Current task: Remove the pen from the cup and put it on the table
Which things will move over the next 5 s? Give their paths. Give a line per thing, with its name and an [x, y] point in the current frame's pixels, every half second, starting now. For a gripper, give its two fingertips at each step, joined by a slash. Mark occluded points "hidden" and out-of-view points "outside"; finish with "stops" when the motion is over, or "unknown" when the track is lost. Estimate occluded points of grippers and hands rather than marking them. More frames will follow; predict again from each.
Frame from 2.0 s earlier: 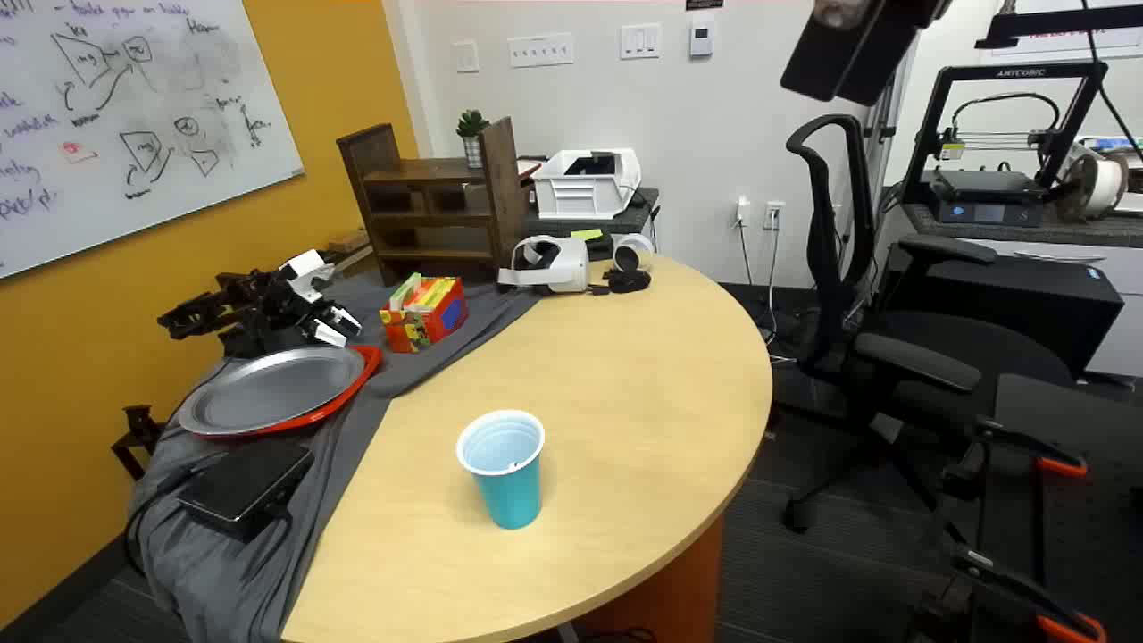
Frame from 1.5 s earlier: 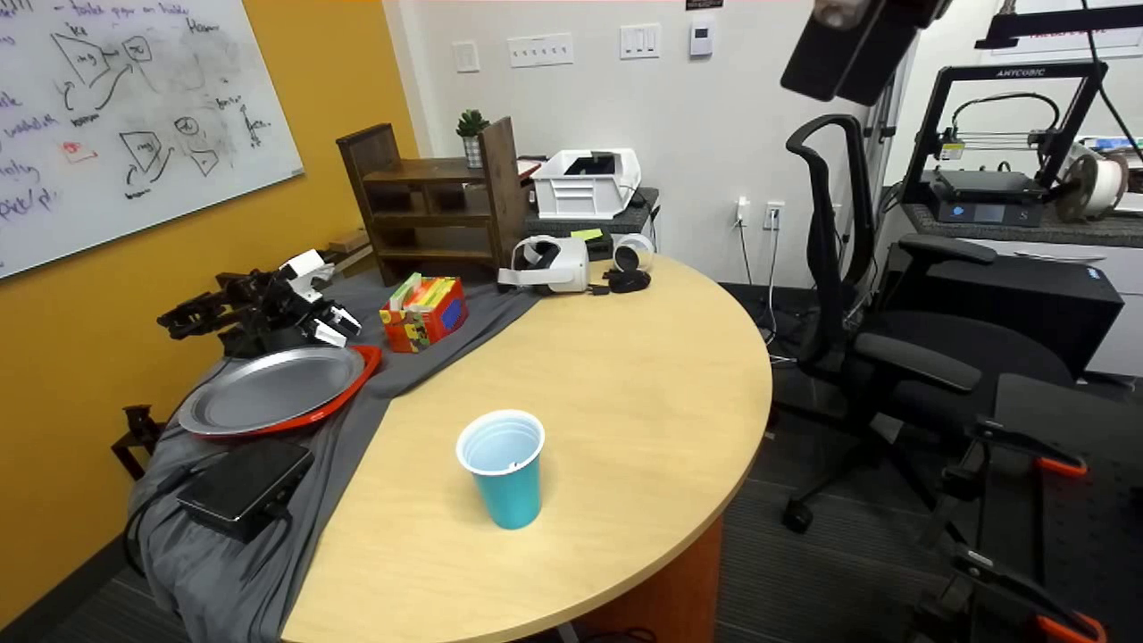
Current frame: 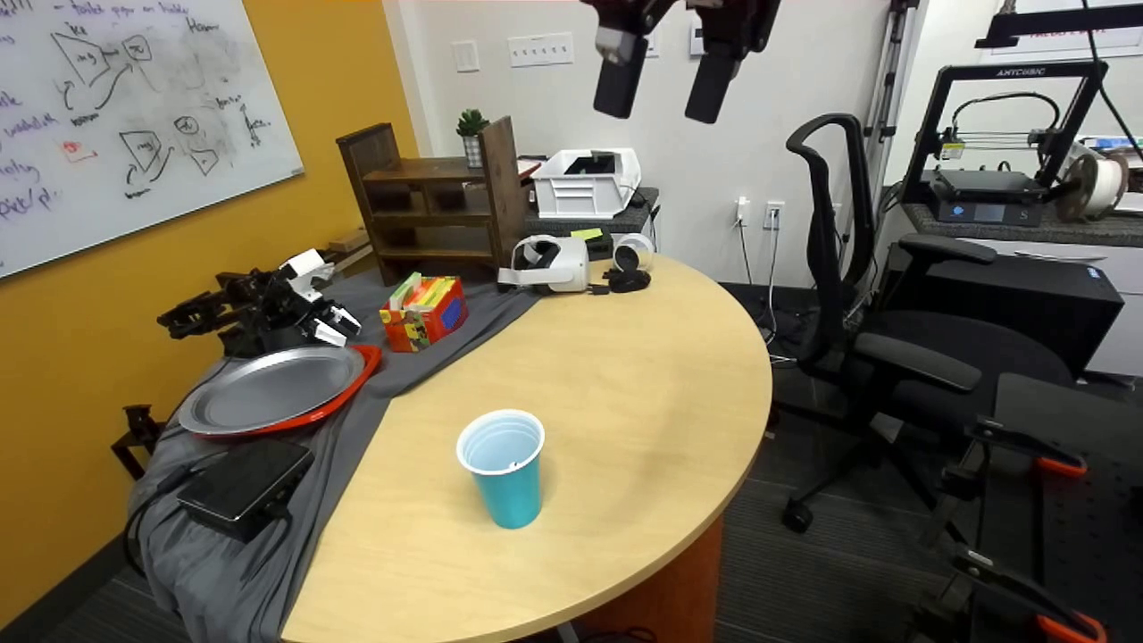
gripper: [696, 122]/[614, 115] [658, 152]/[571, 152] [637, 198]/[550, 208] [624, 220]/[538, 233] [620, 232]/[536, 246] [590, 269]/[508, 284] [573, 313]/[491, 330] [565, 338]/[502, 354] [562, 375]/[507, 393] [549, 392]/[498, 409] [535, 404]/[499, 417]

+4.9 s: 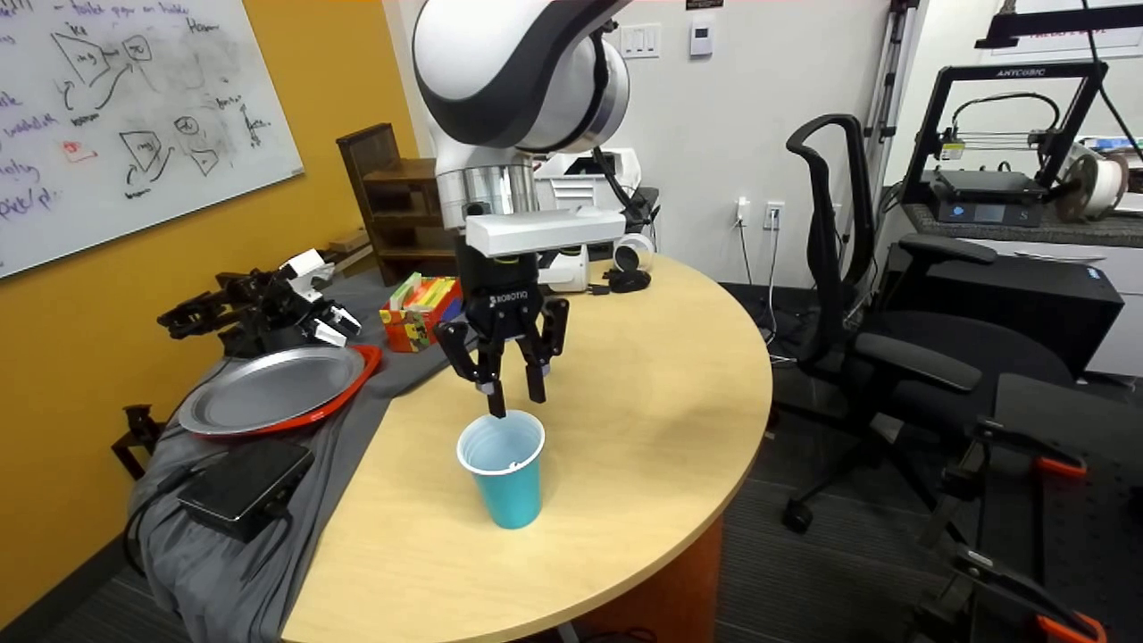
gripper: [536, 402]/[499, 415] [531, 418]/[499, 429] [521, 428]/[494, 438] [514, 434]/[488, 444] [511, 442]/[488, 451] [513, 449]/[490, 458] [515, 454]/[494, 463] [515, 455]/[495, 463] [516, 456]/[495, 464] [519, 463]/[500, 471] [523, 466]/[503, 475]

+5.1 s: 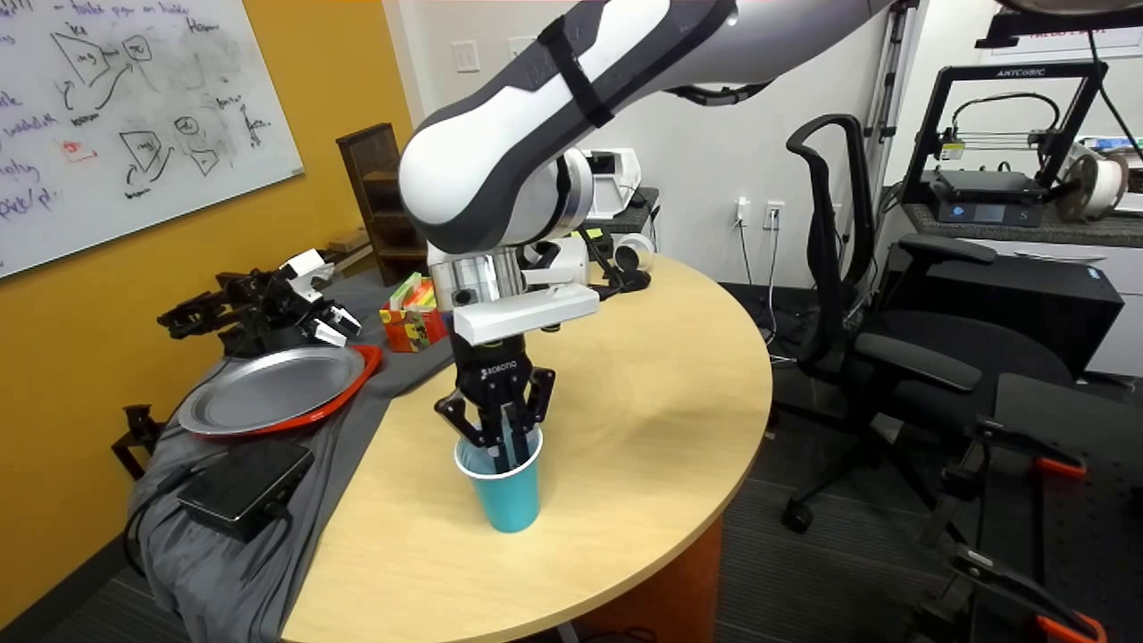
black and white marker pen: hidden hidden hidden [480, 450] [470, 420] [473, 370] [496, 320] [531, 301] [565, 307] [598, 313] [614, 320]
gripper: [523, 466]/[505, 475] [520, 470]/[511, 474] [512, 461]/[503, 464] [497, 436]/[488, 439] [487, 401]/[478, 404] [491, 348]/[480, 350] [512, 301]/[502, 302] [542, 288]/[533, 289] [579, 289]/[571, 290] [605, 322]/[597, 323] [621, 334]/[613, 335]

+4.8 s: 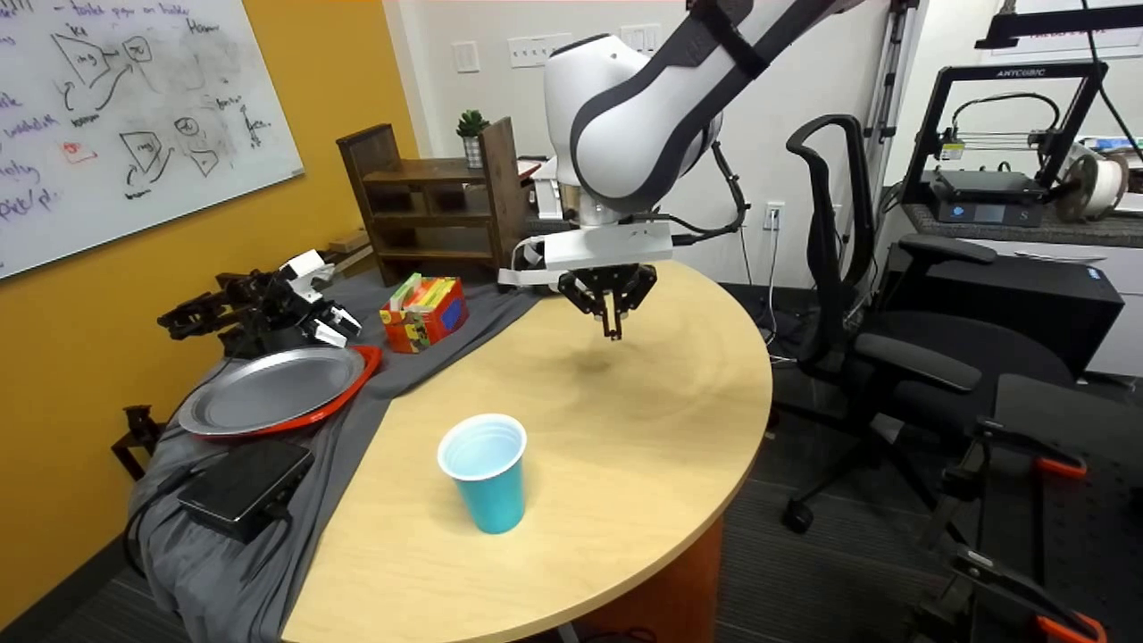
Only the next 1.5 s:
black and white marker pen: [611, 321] [617, 323] [598, 398] [598, 398]
gripper: [617, 332]/[609, 333] [622, 333]/[614, 334] [635, 329]/[596, 332] [637, 325]/[577, 328]

